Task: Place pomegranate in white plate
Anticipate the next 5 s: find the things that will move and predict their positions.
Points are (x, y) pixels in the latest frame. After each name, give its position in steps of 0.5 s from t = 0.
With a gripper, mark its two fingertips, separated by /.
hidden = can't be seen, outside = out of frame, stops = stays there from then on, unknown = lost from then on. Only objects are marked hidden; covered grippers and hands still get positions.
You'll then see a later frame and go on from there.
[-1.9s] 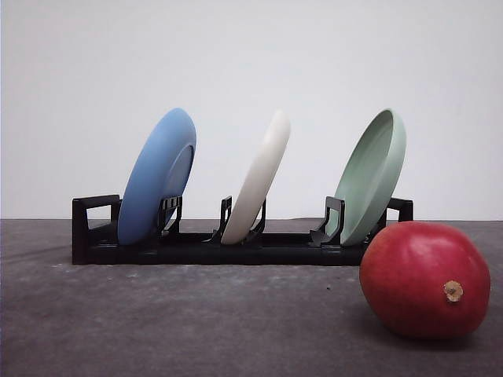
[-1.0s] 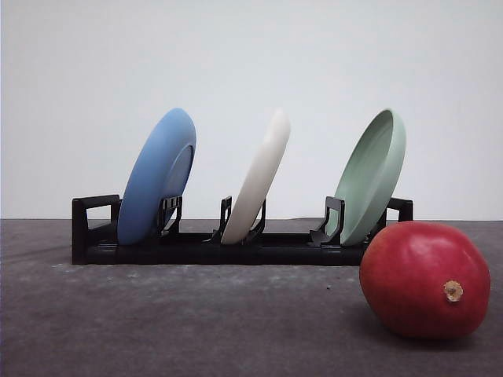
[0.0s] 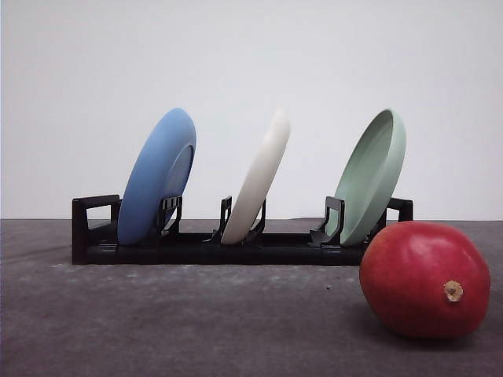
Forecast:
white plate: (258, 178) (258, 178) (258, 178) (258, 178) (258, 178) (258, 178) (253, 171) (235, 139) (202, 91) (158, 91) (136, 158)
robot's left gripper: outside outside (108, 68)/(128, 55) (236, 114)/(261, 110) (275, 151)/(303, 153) (289, 162)/(302, 163) (289, 152)/(289, 152) (276, 91)/(276, 91) (256, 2)/(257, 1) outside (200, 85)/(200, 84)

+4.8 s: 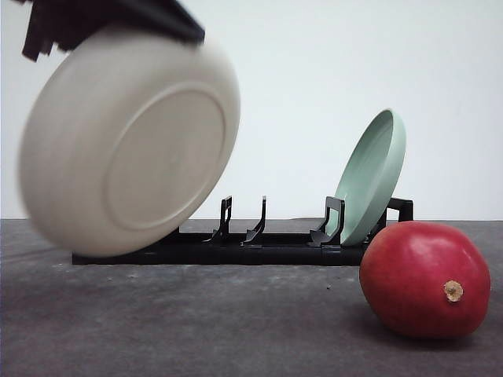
white plate: (130, 140) (150, 195) (170, 250) (185, 295) (183, 303) stops
red pomegranate: (424, 280) (424, 280) (424, 280) (424, 280) (424, 280) (424, 280) (424, 280) (424, 280) (424, 280) (424, 280) (420, 244)
robot's left gripper: (200, 40)/(200, 39) (231, 149)/(231, 149) (252, 259)/(252, 260) (249, 275)/(254, 318) (209, 215)/(225, 210) (64, 156)/(89, 144) outside/(24, 86) stops
robot's right gripper: outside outside outside outside outside outside outside (461, 159)/outside (382, 235)/(459, 260) (358, 271)/(436, 294) (380, 285)/(439, 298)

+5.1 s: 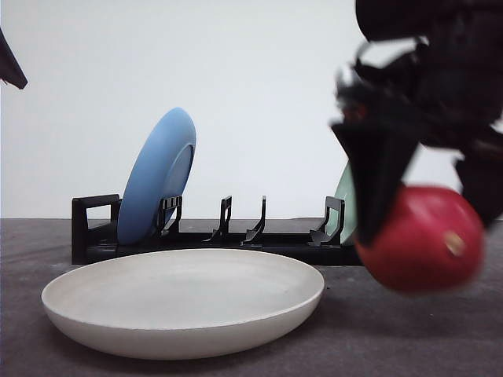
red pomegranate: (419, 239) (285, 185) (189, 256) stops
robot's left gripper: outside/(24, 86) outside/(24, 85) outside/(24, 85) outside/(24, 85) outside/(24, 85) outside/(24, 86) outside/(23, 87) outside/(21, 89) outside outside outside
robot's right gripper: (365, 256)/(419, 269) (235, 193)/(281, 210) (137, 264)/(190, 275) (138, 271)/(192, 280) (124, 274)/(201, 285) (129, 166)/(195, 184) (277, 119)/(328, 147) (410, 123)/(458, 149) (446, 146)/(447, 146) stops

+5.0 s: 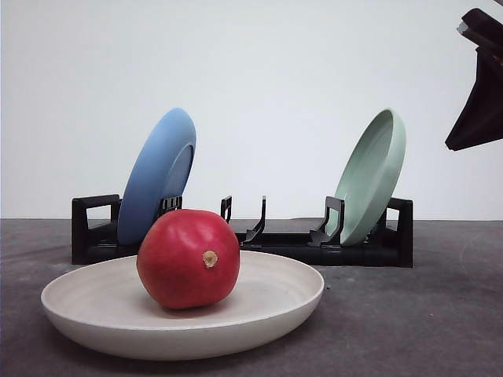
robot's right gripper: (446, 146)/(447, 146) (446, 146)/(447, 146) (446, 145)/(446, 145) (446, 145)/(446, 145) (468, 114)/(469, 114) outside outside outside stops

